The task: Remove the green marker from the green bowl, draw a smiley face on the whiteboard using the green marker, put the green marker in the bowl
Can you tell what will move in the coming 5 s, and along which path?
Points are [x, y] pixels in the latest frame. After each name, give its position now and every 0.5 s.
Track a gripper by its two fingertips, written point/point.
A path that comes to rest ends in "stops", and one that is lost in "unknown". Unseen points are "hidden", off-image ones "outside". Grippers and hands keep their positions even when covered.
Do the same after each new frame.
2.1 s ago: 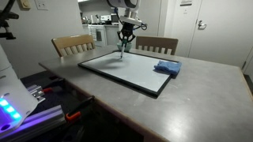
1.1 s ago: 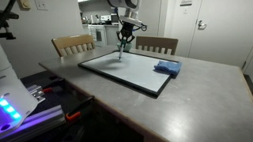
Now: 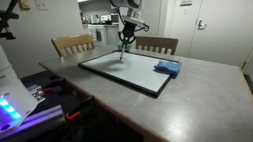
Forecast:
green marker: [124, 49] [125, 49] [126, 49] [127, 49] [128, 49] [129, 49] [130, 49] [131, 49] [132, 48] [133, 48] [134, 46]
gripper: [126, 49]/[123, 48] [126, 49]/[124, 48] [127, 49]/[125, 49] [128, 49]/[126, 49] [130, 49]/[127, 49] [131, 49]/[128, 49] [133, 49]/[130, 48] [133, 49]/[130, 48] stops

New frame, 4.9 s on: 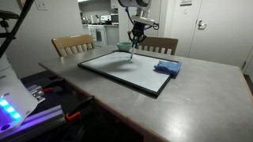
green marker: [134, 48] [134, 42] [134, 36] [133, 32] [131, 31] [128, 31] [126, 35] [126, 39] [127, 41] [128, 43] [127, 45]
gripper: [136, 48]/[133, 48] [135, 43]/[133, 42] [136, 36]/[133, 36] [135, 33]/[132, 32] [133, 33]/[131, 33] [129, 31]/[127, 31] [128, 35]/[126, 36] [127, 39]/[125, 39] [128, 40]/[127, 40] [130, 42]/[128, 42] [130, 43]/[128, 44]

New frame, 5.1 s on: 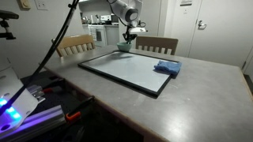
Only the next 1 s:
gripper: [129, 43]/[127, 44] [129, 43]/[123, 44] [130, 40]/[121, 41]

